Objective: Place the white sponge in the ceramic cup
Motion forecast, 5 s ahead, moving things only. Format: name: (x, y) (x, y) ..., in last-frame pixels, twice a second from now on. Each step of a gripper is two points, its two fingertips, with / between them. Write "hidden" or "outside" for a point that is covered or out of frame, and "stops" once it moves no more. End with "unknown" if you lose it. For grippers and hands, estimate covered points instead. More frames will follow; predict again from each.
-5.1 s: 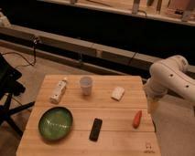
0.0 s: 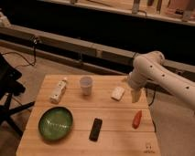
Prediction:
robot gripper: (123, 80)/(134, 102) (122, 81)/(133, 102) (121, 81)/(132, 102) (120, 82)/(131, 102) (119, 83)/(130, 103) (118, 83)/(129, 103) (117, 84)/(129, 103) (116, 85)/(128, 103) (115, 85)/(127, 103) (114, 86)/(126, 103) (113, 87)/(125, 103)

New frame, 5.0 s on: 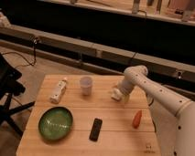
white sponge: (118, 93) (117, 92) (116, 91) (115, 89) (114, 88) (113, 86) (112, 85) (111, 83) (110, 82) (109, 81) (108, 79)
robot gripper: (113, 87)/(125, 103) (112, 86)/(123, 101) (111, 85)/(122, 99) (110, 84)/(120, 97) (110, 83)/(119, 95) (109, 82)/(117, 93) (108, 81)/(116, 91) (107, 80)/(114, 90) (106, 79)/(113, 88) (105, 78)/(111, 86) (104, 76)/(110, 84)

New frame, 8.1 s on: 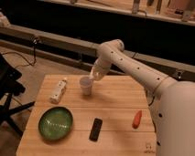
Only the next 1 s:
white sponge: (95, 74) (93, 74) (86, 77)
robot gripper: (91, 71)/(97, 78) (90, 71)/(95, 78) (83, 73)/(87, 80)

